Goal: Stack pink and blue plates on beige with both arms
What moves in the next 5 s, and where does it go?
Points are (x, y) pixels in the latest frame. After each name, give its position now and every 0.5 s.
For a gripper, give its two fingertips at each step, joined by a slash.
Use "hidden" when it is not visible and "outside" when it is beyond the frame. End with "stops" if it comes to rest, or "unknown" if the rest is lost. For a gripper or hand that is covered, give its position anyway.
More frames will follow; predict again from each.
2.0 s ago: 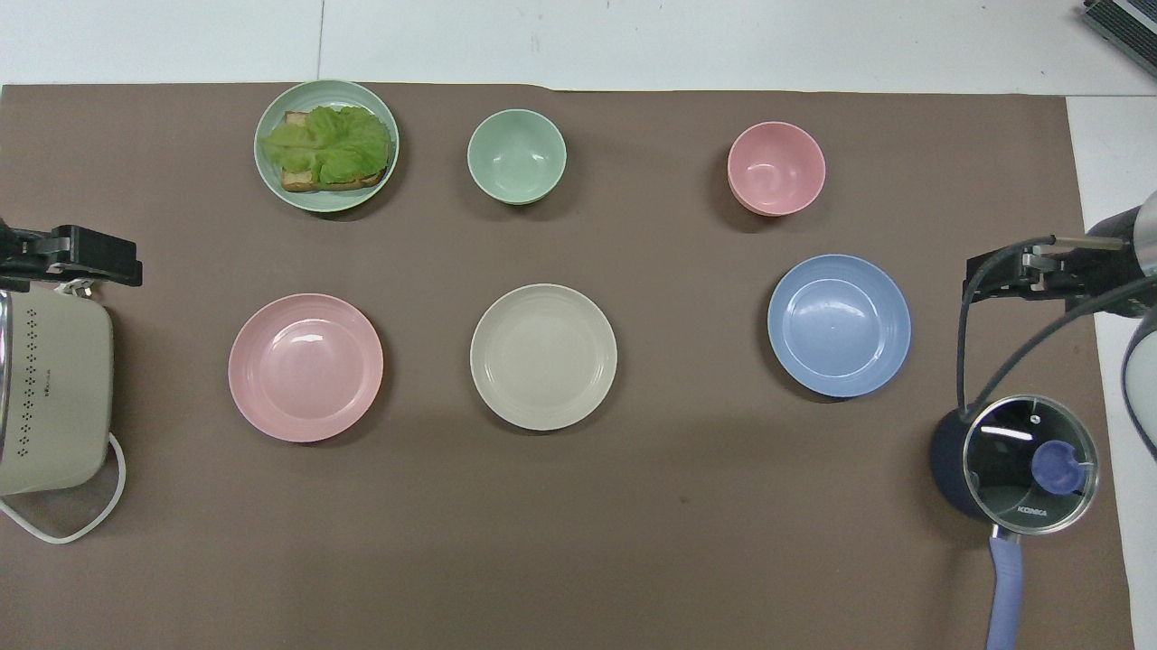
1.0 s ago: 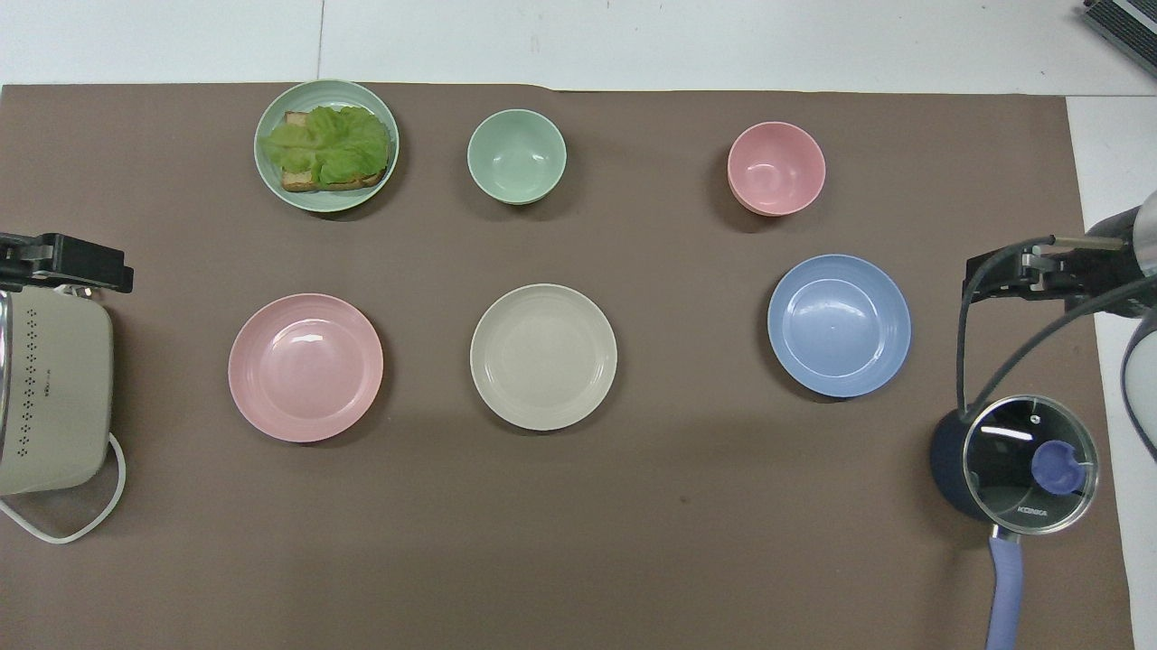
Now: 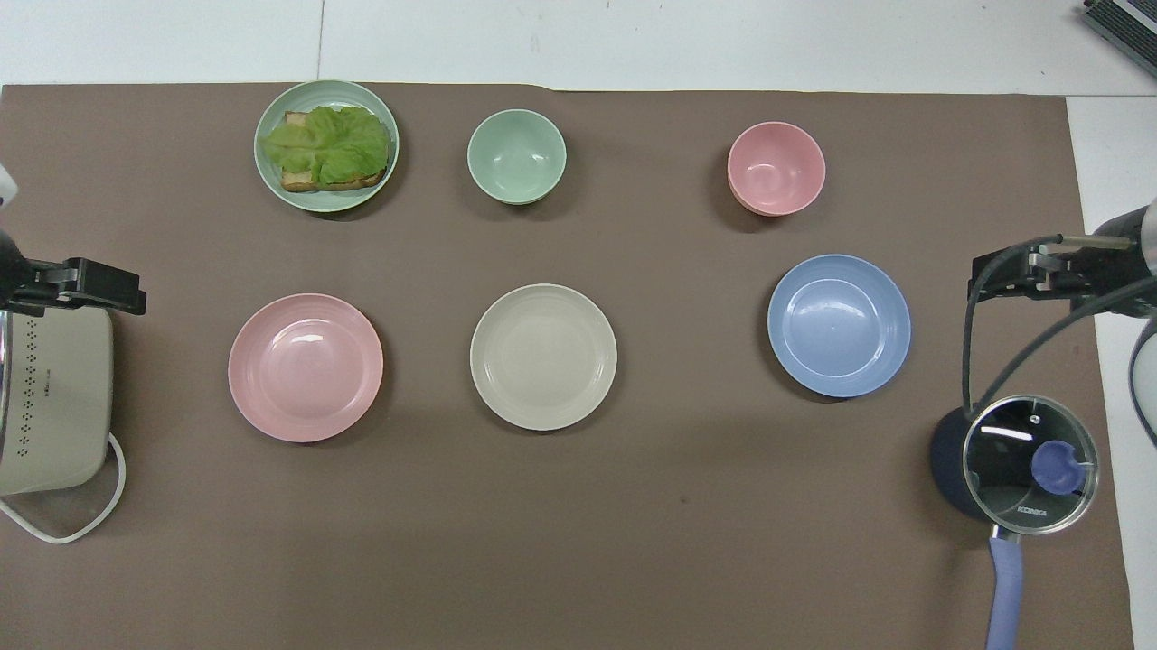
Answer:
pink plate: (306, 367) (306, 367) (306, 367) (306, 367) (306, 367) (307, 364) (327, 353) (390, 346) (487, 351) (528, 354) (545, 356)
robot's left gripper: (133, 301)/(37, 304) (179, 309)/(95, 313) (222, 323)/(150, 327) (252, 347)/(185, 350) (255, 362)/(214, 363) (237, 362)/(234, 362) (237, 350)/(234, 350) (340, 342)/(337, 342) (435, 345)/(432, 345) (472, 354)/(469, 354) (475, 350)/(472, 350)

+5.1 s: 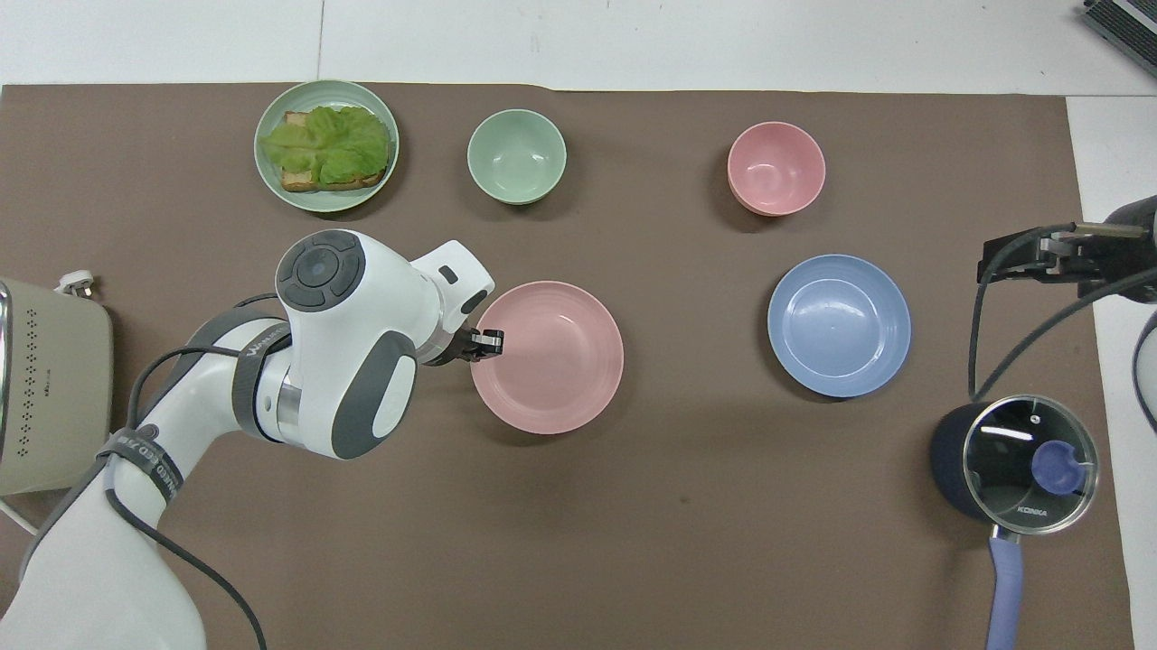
blue plate: (839, 325) (839, 325) (839, 325) (839, 325) (839, 325) (839, 325) (839, 325) (826, 313) (814, 318) (794, 316) (715, 327)
robot's left gripper: (476, 350)/(473, 350) (490, 349)/(454, 348) (456, 328)/(392, 326) (310, 298)/(242, 290) (185, 287)/(107, 276) (128, 263)/(36, 259) (104, 268)/(6, 266) stops
robot's right gripper: (1081, 285)/(985, 272) (1059, 286)/(968, 276) (1025, 286)/(942, 283) (984, 284)/(912, 284) (969, 292)/(902, 294) (945, 304)/(890, 307) (917, 313)/(882, 314) (895, 310)/(892, 310) (891, 311)/(888, 311) (872, 309)/(869, 309) (797, 319)/(794, 319)

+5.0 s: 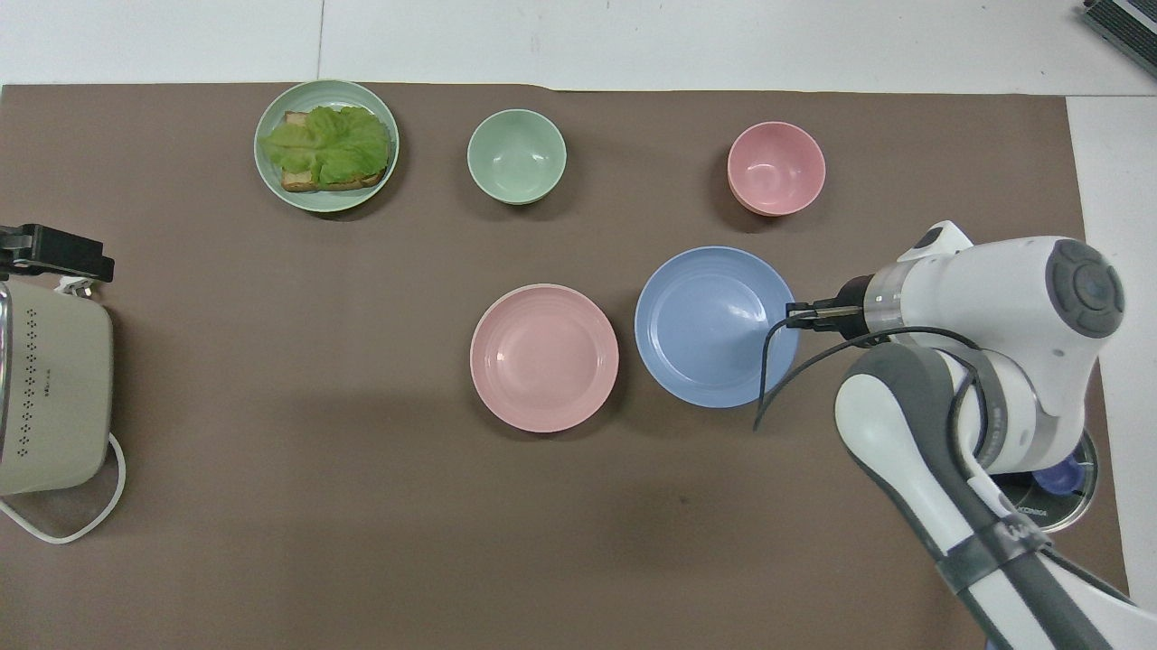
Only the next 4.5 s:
blue plate: (716, 327) (605, 341) (562, 357) (549, 361) stops
robot's right gripper: (798, 319)/(795, 319) (687, 340)/(684, 339) (637, 356)/(634, 356) (624, 361)/(621, 361) (625, 353)/(616, 353) (670, 315)/(614, 308) (820, 294)/(753, 270) (1015, 312)/(931, 283) (1097, 309)/(998, 279) (1094, 295)/(993, 273)

